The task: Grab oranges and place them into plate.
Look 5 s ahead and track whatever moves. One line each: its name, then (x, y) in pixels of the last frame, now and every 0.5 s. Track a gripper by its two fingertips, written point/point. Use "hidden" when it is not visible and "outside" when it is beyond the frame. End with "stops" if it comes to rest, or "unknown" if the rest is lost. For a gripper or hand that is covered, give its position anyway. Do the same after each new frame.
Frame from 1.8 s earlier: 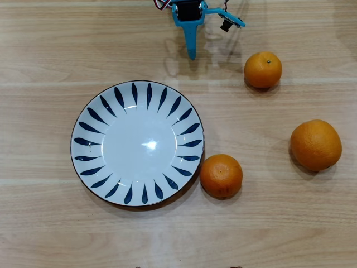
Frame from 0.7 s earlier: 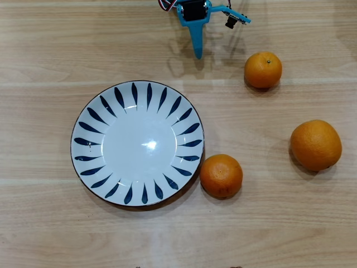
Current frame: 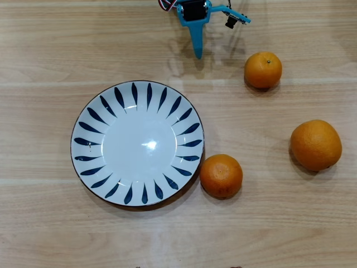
small orange with green stem: (263, 70) (263, 70) (263, 70) (263, 70) (263, 70) (263, 70) (263, 70) (264, 71) (265, 71) (266, 72) (264, 77)
gripper: (199, 57)/(199, 57) (211, 4)/(211, 4) outside (247, 0)/(216, 10) (280, 19)/(243, 35) (283, 47)/(246, 59) (291, 55)/(255, 63) (291, 68)/(255, 76) (288, 71)/(253, 79) (281, 76)/(261, 82) (280, 83)/(259, 92)

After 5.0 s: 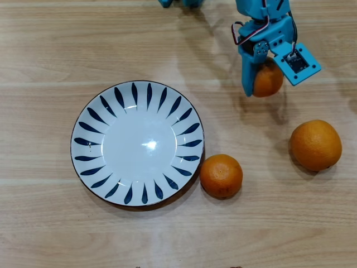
small orange with green stem: (264, 77) (176, 92) (155, 104) (147, 111) stops
small blemished orange: (221, 176) (221, 176) (221, 176) (221, 176) (221, 176) (221, 176) (221, 176) (219, 173) (211, 155) (202, 137) (145, 135)
gripper: (280, 83)/(259, 92) (190, 104)/(165, 107) (164, 110)/(129, 112) (231, 119)/(193, 130) (262, 147)/(227, 162) (248, 163)/(216, 178) (241, 176)/(209, 190) (236, 176)/(213, 185) (246, 178)/(222, 187) (216, 141)/(189, 150) (121, 117)/(93, 118)

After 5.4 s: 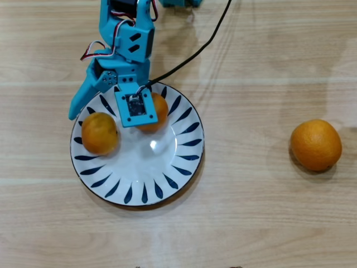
large orange: (316, 145) (316, 145) (316, 145) (316, 145) (316, 145) (316, 146) (312, 146) (278, 139) (238, 139) (198, 139) (164, 143)
gripper: (123, 119)/(88, 120) (198, 118)/(164, 126) (312, 67)/(297, 74) (343, 94)/(310, 110) (351, 123)/(312, 142) (338, 140)/(301, 155) (338, 144)/(310, 156) (287, 136)/(258, 149) (197, 132)/(166, 141) (179, 135)/(144, 143) (189, 141)/(153, 150)

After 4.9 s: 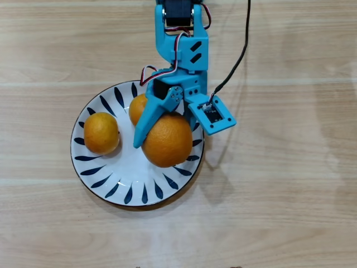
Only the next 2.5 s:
large orange: (166, 140) (154, 159) (161, 156) (172, 149) stops
gripper: (185, 140)/(149, 149) (194, 132)/(133, 145) (191, 111)/(183, 113) (186, 61)/(186, 61) (197, 54)/(196, 54) (197, 47)/(197, 47)

